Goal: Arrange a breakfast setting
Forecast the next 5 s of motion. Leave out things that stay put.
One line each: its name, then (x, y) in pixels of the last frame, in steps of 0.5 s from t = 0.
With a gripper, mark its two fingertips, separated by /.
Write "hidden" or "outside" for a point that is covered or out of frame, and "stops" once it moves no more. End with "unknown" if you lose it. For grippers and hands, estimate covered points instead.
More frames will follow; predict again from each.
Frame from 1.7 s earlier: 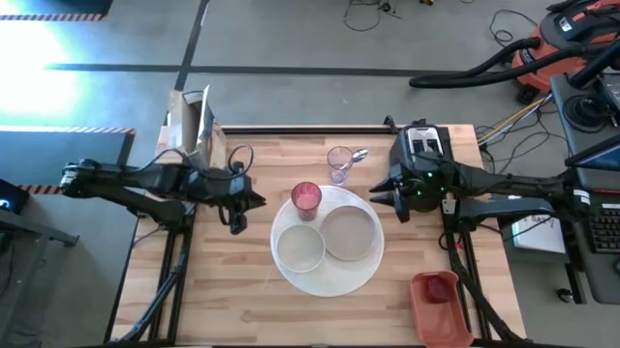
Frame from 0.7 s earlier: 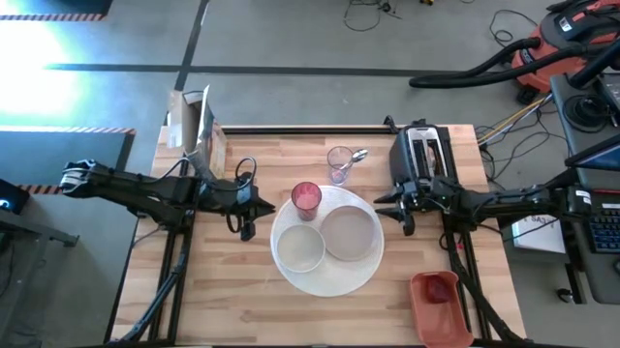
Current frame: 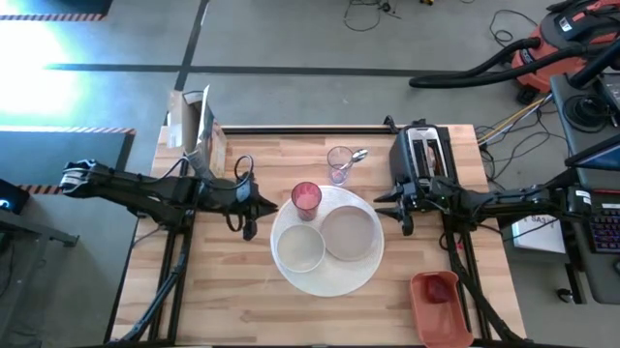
robot's left gripper: (278, 207)/(278, 209) (265, 207)/(266, 208) (247, 201)/(255, 205) (220, 197)/(237, 203) (201, 188)/(220, 191) (197, 179)/(217, 180) (198, 174)/(217, 174) (202, 173)/(221, 172) (204, 169)/(223, 168) (206, 167)/(224, 165) (212, 172)/(230, 171)

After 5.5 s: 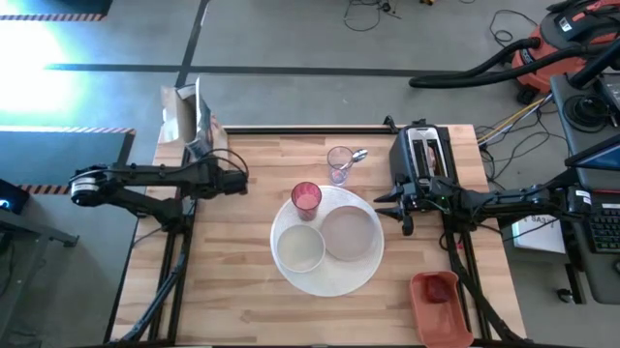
blue cereal box: (199, 136) (200, 136) (201, 136) (201, 136) (202, 136) (202, 135) (201, 135) (205, 133) (214, 132) (225, 134) (237, 136)
robot's left gripper: (206, 177)/(225, 176) (204, 175)/(223, 173) (201, 173)/(220, 172) (197, 173)/(216, 170) (201, 166)/(219, 162) (202, 156)/(221, 153) (204, 156)/(222, 152) (210, 155)/(221, 153) (220, 155)/(231, 154) (225, 154)/(236, 155) (223, 156)/(234, 161)

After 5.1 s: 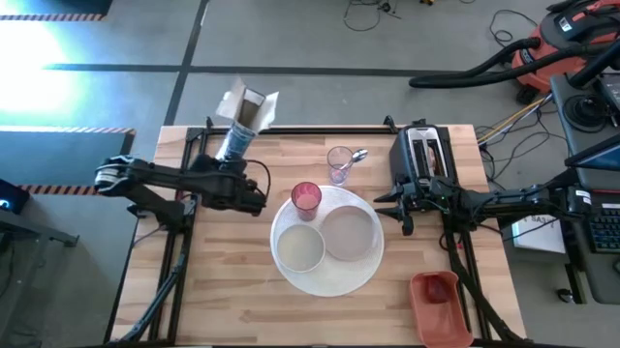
blue cereal box: (239, 136) (236, 153) (233, 169) (234, 214) (230, 258) (235, 281) (241, 286) (247, 281) (253, 278) (256, 278) (260, 278)
robot's left gripper: (222, 158)/(232, 164) (219, 169)/(229, 176) (215, 184)/(224, 191) (217, 226)/(224, 234) (208, 272)/(215, 283) (211, 292)/(219, 303) (224, 295)/(232, 306) (229, 285)/(239, 294) (237, 282)/(247, 289) (242, 279)/(253, 286) (250, 274)/(262, 280)

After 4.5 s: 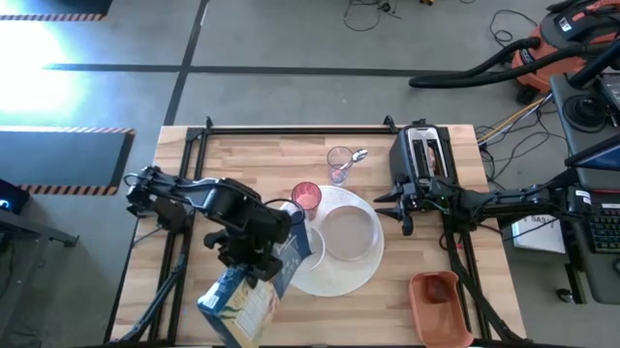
blue cereal box: (256, 278) (260, 278) (264, 278) (267, 275) (268, 272) (271, 269) (274, 266) (275, 265) (273, 267) (271, 273) (267, 268)
robot's left gripper: (242, 279)/(253, 286) (250, 274)/(262, 280) (250, 277)/(262, 282) (255, 273)/(268, 276) (256, 267)/(270, 269) (259, 262)/(272, 264) (262, 259)/(276, 260) (264, 258)/(277, 259) (265, 258)/(279, 259) (258, 269)/(270, 273) (249, 275)/(259, 283)

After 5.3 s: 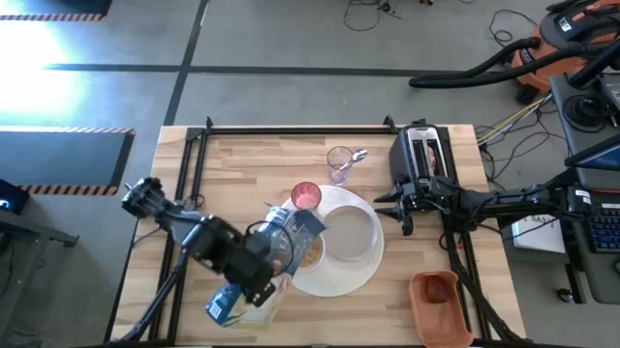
blue cereal box: (264, 266) (257, 259) (246, 233) (232, 200) (216, 171) (208, 156) (203, 150) (199, 144) stops
robot's left gripper: (248, 276)/(257, 286) (244, 274)/(252, 285) (229, 259)/(238, 269) (223, 219)/(232, 227) (217, 194)/(228, 197) (215, 178)/(227, 178) (210, 170)/(222, 168) (205, 170)/(220, 168) (197, 168)/(217, 165) (195, 185)/(215, 183) (218, 204)/(239, 207)

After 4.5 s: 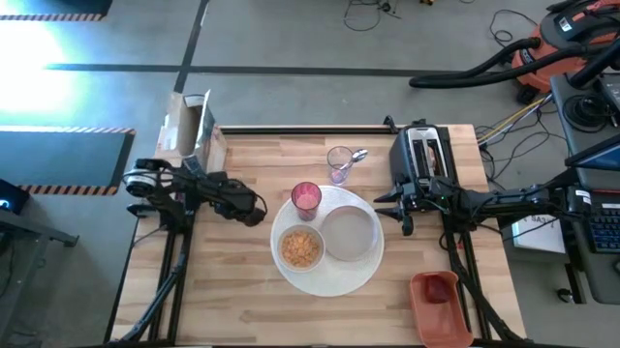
robot's left gripper: (195, 185)/(215, 183) (218, 204)/(239, 207) (242, 217)/(262, 228) (256, 231)/(276, 244) (270, 238)/(286, 256) (291, 250)/(297, 277) (272, 250)/(277, 278) (267, 258)/(267, 285) (267, 245)/(263, 272) (276, 240)/(271, 266) (274, 239)/(269, 266)
robot's right gripper: (374, 210)/(373, 203) (374, 210)/(373, 203) (374, 210)/(373, 203) (374, 210)/(373, 202) (374, 210)/(373, 202) (374, 208)/(373, 201) (374, 205)/(373, 201) (372, 194)/(374, 189) (404, 204)/(408, 201) (400, 255)/(405, 250) (413, 289)/(417, 283)

